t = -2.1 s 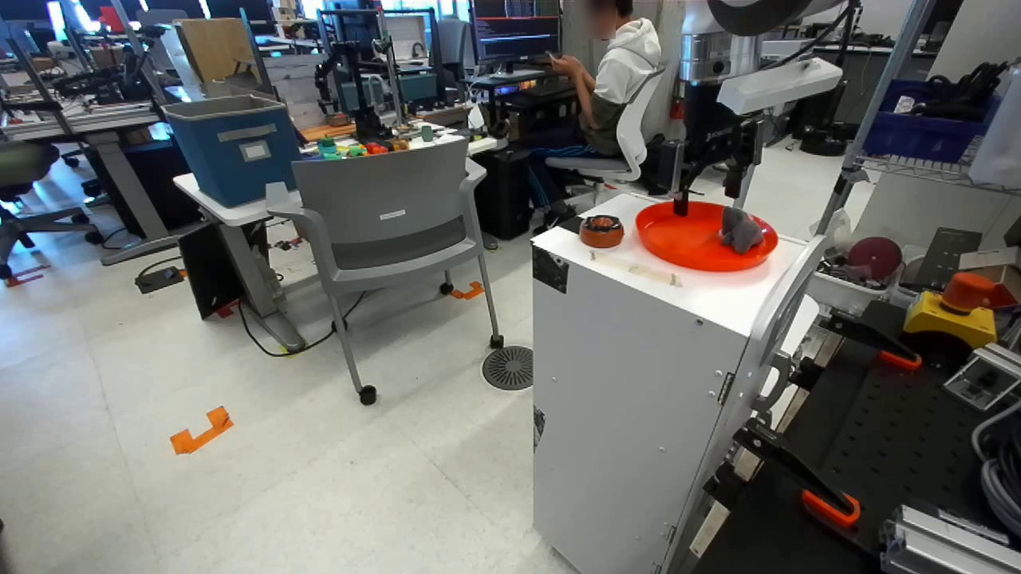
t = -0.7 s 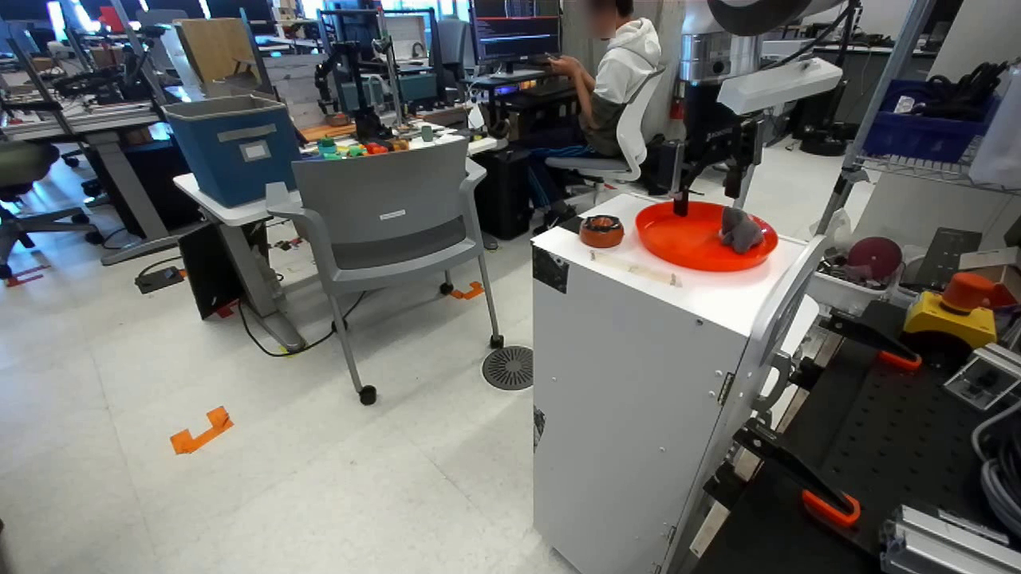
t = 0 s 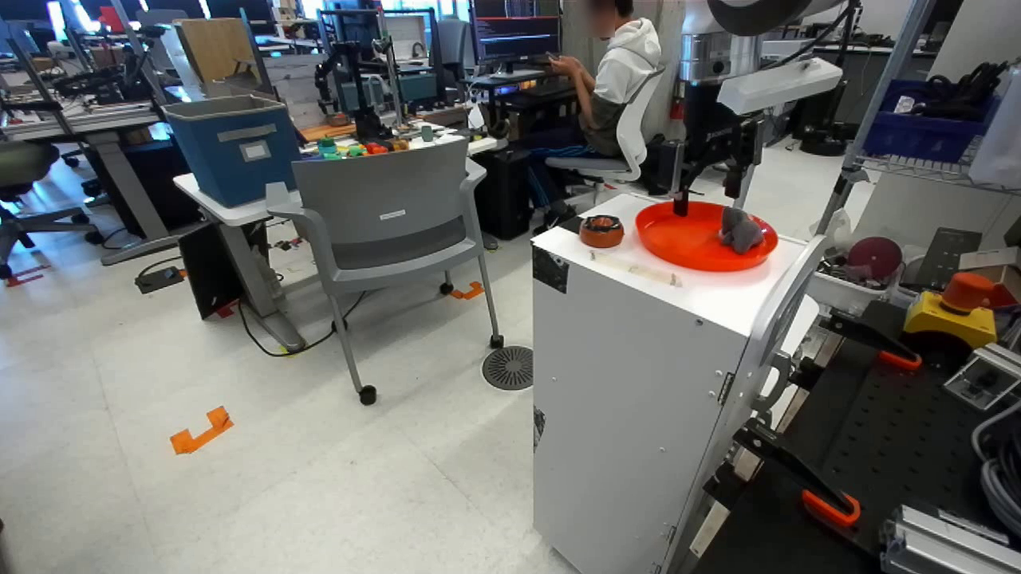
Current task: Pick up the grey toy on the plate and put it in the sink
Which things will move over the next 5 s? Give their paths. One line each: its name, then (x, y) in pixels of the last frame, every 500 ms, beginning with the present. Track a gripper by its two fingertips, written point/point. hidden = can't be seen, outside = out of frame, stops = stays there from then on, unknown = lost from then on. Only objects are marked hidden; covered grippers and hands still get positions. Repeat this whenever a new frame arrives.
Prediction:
gripper: (730, 197)/(682, 215) (730, 197)/(682, 215) (731, 198)/(682, 215) (731, 198)/(682, 215) (731, 199)/(682, 215) (738, 198)/(689, 216) (744, 195)/(694, 212) (755, 194)/(705, 209) (770, 199)/(718, 215) stops

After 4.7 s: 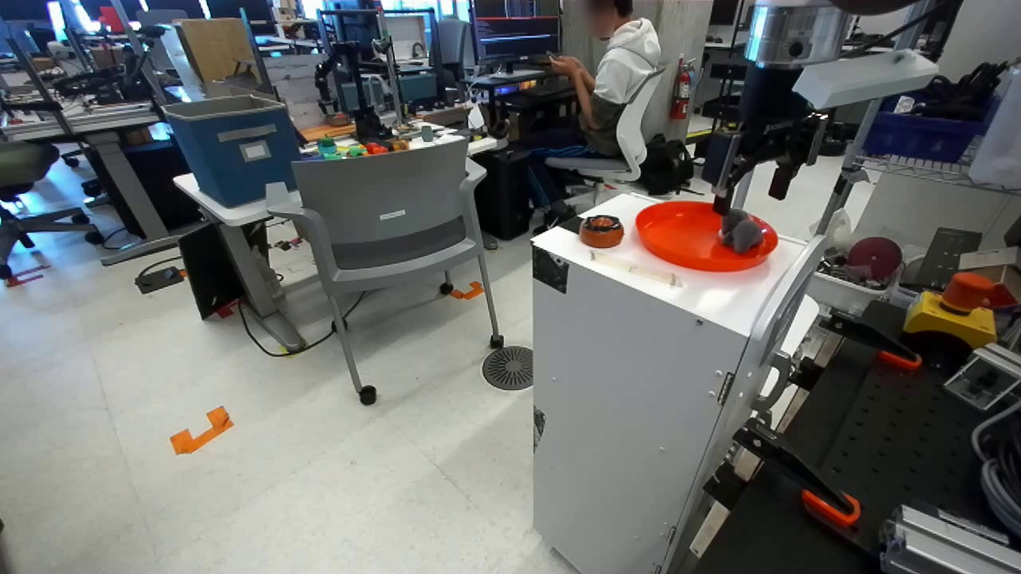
grey plush toy: (740, 231) (740, 231) (740, 231) (740, 231) (741, 230) (742, 228) (742, 228) (742, 225) (742, 219) (745, 212) (750, 206)
gripper: (774, 198)/(722, 213) (775, 200)/(723, 215) (776, 208)/(725, 225) (766, 218)/(732, 229) (751, 225)/(745, 227) (749, 226)/(747, 226) (749, 225)/(746, 226) (748, 220)/(745, 221) (748, 216)/(746, 217) (753, 211)/(750, 212) (758, 205)/(755, 205)

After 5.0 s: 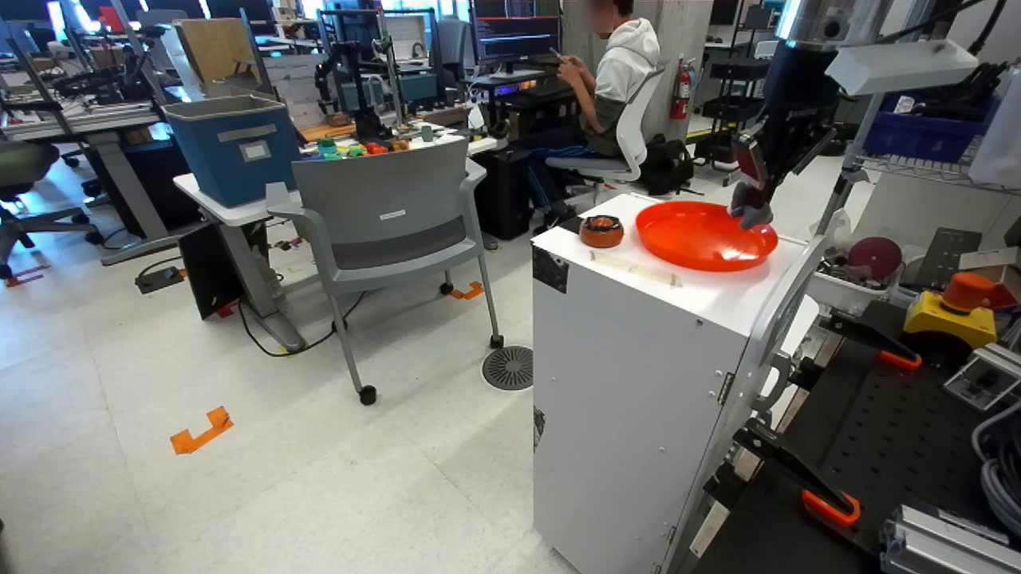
grey plush toy: (750, 206) (750, 206) (753, 204) (759, 195) (764, 185) (771, 178) (782, 172) (790, 172) (790, 178) stops
gripper: (758, 205)/(755, 205) (757, 206)/(755, 206) (761, 203)/(758, 203) (768, 195)/(765, 195) (773, 184)/(770, 184) (780, 179)/(777, 179) (791, 171)/(789, 170) (798, 169)/(795, 169) (798, 176)/(795, 176) stops

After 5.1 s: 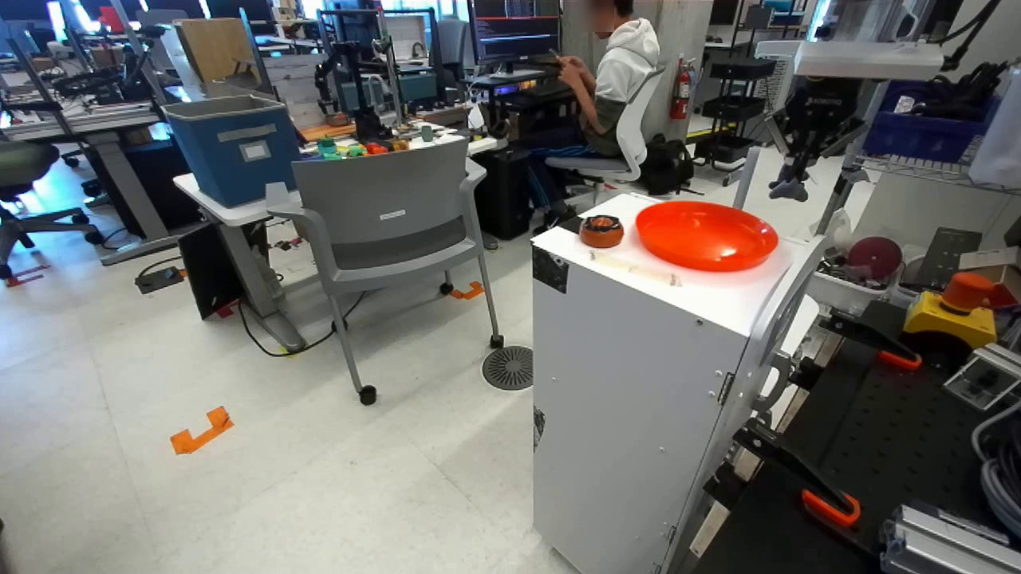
grey plush toy: (790, 183) (782, 190) (783, 191) (787, 195) (788, 197) (785, 199) (784, 198) (779, 199) (775, 200) (756, 195) (737, 196)
gripper: (794, 182)/(791, 182) (787, 187)/(784, 187) (788, 188)/(785, 188) (792, 191)/(789, 191) (792, 195)/(789, 195) (789, 197)/(786, 197) (788, 194)/(785, 194) (787, 192)/(784, 192) (780, 198)/(778, 198) (760, 189)/(757, 190) (738, 193)/(736, 193)

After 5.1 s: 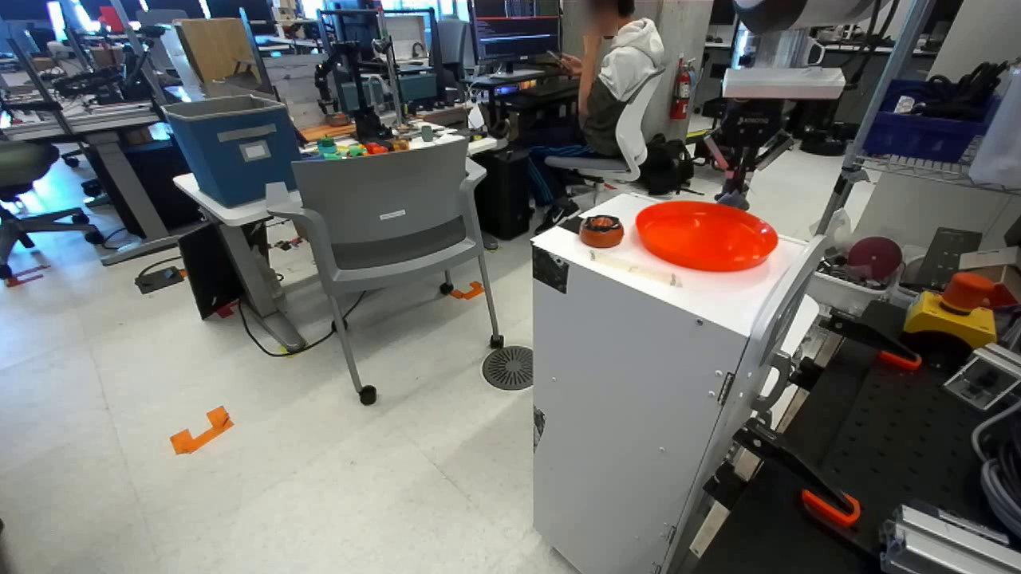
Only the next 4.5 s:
grey plush toy: (732, 198) (741, 198) (750, 199) (759, 204) (763, 204) (764, 204) (764, 204) hidden hidden hidden
gripper: (736, 194)/(733, 193) (744, 193)/(741, 193) (754, 197)/(752, 197) (764, 202)/(761, 202) (768, 202)/(765, 202) (769, 202)/(766, 202) (769, 202)/(765, 201) (785, 201)/(751, 198) (799, 196)/(741, 192) (798, 195)/(740, 191)

